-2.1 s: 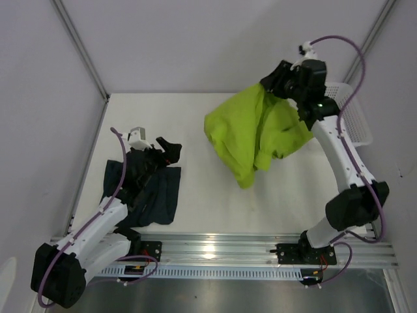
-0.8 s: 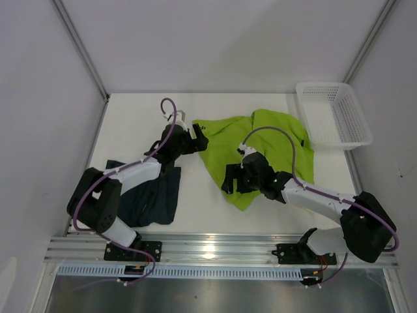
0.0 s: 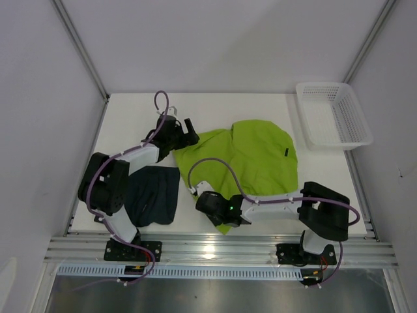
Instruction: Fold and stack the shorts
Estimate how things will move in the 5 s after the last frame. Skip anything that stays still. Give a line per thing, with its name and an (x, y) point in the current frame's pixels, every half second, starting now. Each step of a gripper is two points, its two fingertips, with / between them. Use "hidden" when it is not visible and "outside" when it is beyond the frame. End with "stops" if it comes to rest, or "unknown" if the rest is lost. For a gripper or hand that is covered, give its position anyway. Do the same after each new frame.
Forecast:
lime green shorts: (241, 166) (246, 164) (245, 160) (243, 154) (232, 147) (210, 138) (225, 133) stops
robot's left gripper: (181, 143)/(198, 138) (175, 149)/(192, 143) (172, 143)/(186, 137) (180, 142)/(180, 142) (148, 138)/(148, 138) (144, 146)/(144, 146) (152, 145)/(152, 145) stops
robot's right gripper: (214, 215)/(216, 213) (228, 213)/(230, 211) (228, 212)/(230, 211) (230, 211)/(231, 211) (233, 169)/(233, 169) (233, 178)/(239, 176) (217, 140)/(236, 140) (218, 138)/(235, 138) (221, 138)/(239, 138) (230, 147)/(251, 146) (246, 159)/(264, 171)

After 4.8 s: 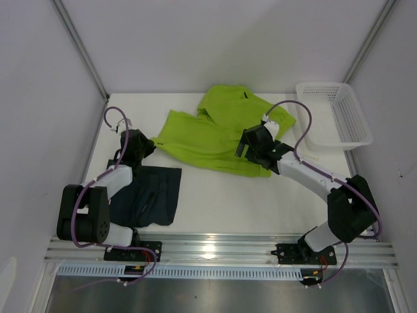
lime green shorts: (225, 133) (225, 133) (225, 133) (225, 131) (217, 134) (210, 141) (203, 99) (204, 56) (213, 79) (200, 120) (197, 156)
robot's left gripper: (152, 142)/(152, 142) (152, 142)/(152, 142) (151, 142)/(151, 142) (152, 142)/(152, 142) (136, 96)/(136, 96) (104, 71)/(104, 71) (130, 49)/(130, 49) outside (139, 52)/(139, 52) (69, 59)/(69, 59) (125, 76)/(125, 76)
robot's right gripper: (240, 151)/(260, 158) (259, 163)/(269, 182) (263, 168)/(268, 185) (269, 172)/(269, 172) (275, 131)/(275, 131) (289, 107)/(289, 107) (276, 61)/(276, 61) (301, 22)/(301, 22) (289, 79)/(289, 79) (317, 94)/(317, 94) (306, 122)/(306, 122)

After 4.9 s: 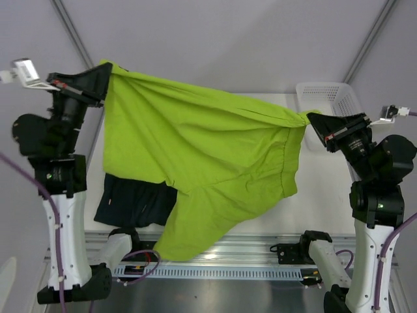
lime green shorts: (194, 154) (213, 165) (223, 156) (225, 147) stops
dark navy shorts: (139, 194) (139, 194) (139, 194) (139, 194) (139, 194) (139, 194) (138, 193) (133, 190) (122, 187) (117, 187) (117, 186)
robot's left gripper: (109, 61)/(109, 61) (158, 108)/(158, 108) (164, 93)/(164, 93) (155, 87)/(165, 77) (143, 113)/(155, 101) (159, 163)/(178, 157) (155, 187)/(176, 183) (154, 180)/(173, 177) (130, 175)/(149, 166) (130, 166)/(148, 154) (129, 164)/(147, 152)
robot's right gripper: (310, 113)/(310, 113) (291, 140)/(291, 140) (282, 114)/(282, 114) (275, 79)/(282, 93) (248, 99)/(262, 106) (234, 145)/(249, 149) (224, 152)/(240, 155) (217, 154)/(233, 155) (200, 173)/(214, 169) (182, 193)/(193, 184) (189, 198)/(191, 195)

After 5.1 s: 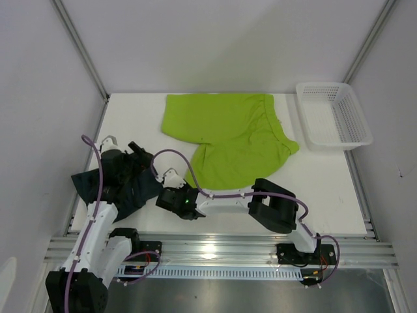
lime green shorts: (226, 143) (230, 138) (230, 134) (231, 133) (231, 133) (231, 133) (229, 133) (223, 135) (218, 136) stops
robot's left gripper: (135, 168)/(151, 156) (163, 173)/(180, 164) (190, 164)/(209, 163) (188, 166)/(207, 165) (186, 164)/(199, 164) (198, 161)/(201, 160) (186, 151)/(186, 151) (179, 137)/(179, 137) (145, 132)/(161, 129) (148, 143)/(165, 137) (161, 165)/(177, 154)
robot's right gripper: (193, 192)/(193, 192) (216, 166)/(216, 166) (221, 156)/(221, 156) (224, 151)/(224, 151) (228, 149)/(228, 149) (228, 148)/(228, 148) (220, 154)/(220, 154) (194, 175)/(194, 175) (195, 180)/(205, 178) (256, 155)/(270, 163) (280, 154)/(289, 168)

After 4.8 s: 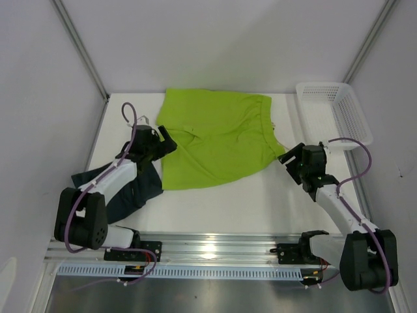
lime green shorts: (216, 136) (216, 136) (215, 136) (214, 135) (212, 135) (212, 135) (212, 136) (213, 138) (221, 143) (222, 142) (219, 133)
robot's left gripper: (158, 154)/(175, 145) (162, 179)/(177, 168) (163, 184)/(176, 172) (165, 191)/(179, 179) (166, 192)/(180, 179) (165, 195)/(178, 182) (172, 193)/(180, 184) (171, 189)/(171, 189) (165, 184)/(165, 184) (156, 154)/(156, 154) (155, 116)/(155, 116)
robot's right gripper: (279, 157)/(289, 170) (281, 151)/(287, 164) (275, 149)/(280, 160) (275, 145)/(280, 155) (277, 143)/(281, 154) (278, 146)/(278, 147) (279, 149)/(279, 149) (278, 151)/(278, 151) (284, 158)/(284, 158) (291, 183)/(291, 183) (292, 154)/(292, 154)

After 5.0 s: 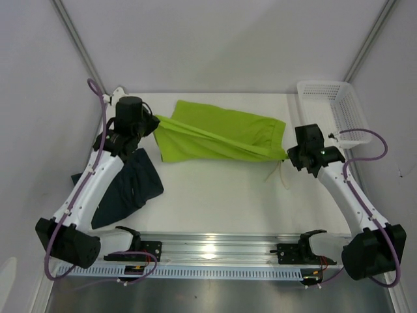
lime green shorts: (219, 134) (216, 126) (212, 132) (210, 137) (210, 135) (210, 128) (209, 124) (207, 120) (204, 118) (205, 119) (207, 130)
robot's left gripper: (155, 118)/(155, 118) (155, 99)/(155, 99) (144, 104)/(144, 104) (145, 112)/(145, 112) (155, 97)/(155, 97) (156, 89)/(156, 89) (158, 93)/(158, 93) (156, 91)/(156, 91) (151, 94)/(151, 94) (149, 98)/(149, 98) (148, 113)/(148, 113)
robot's right gripper: (292, 156)/(292, 156) (288, 135)/(288, 135) (288, 149)/(288, 149) (287, 168)/(287, 168) (286, 150)/(286, 150) (285, 133)/(285, 133) (278, 122)/(278, 122) (274, 111)/(274, 111) (269, 103)/(269, 103) (276, 117)/(276, 117) (284, 132)/(284, 132)

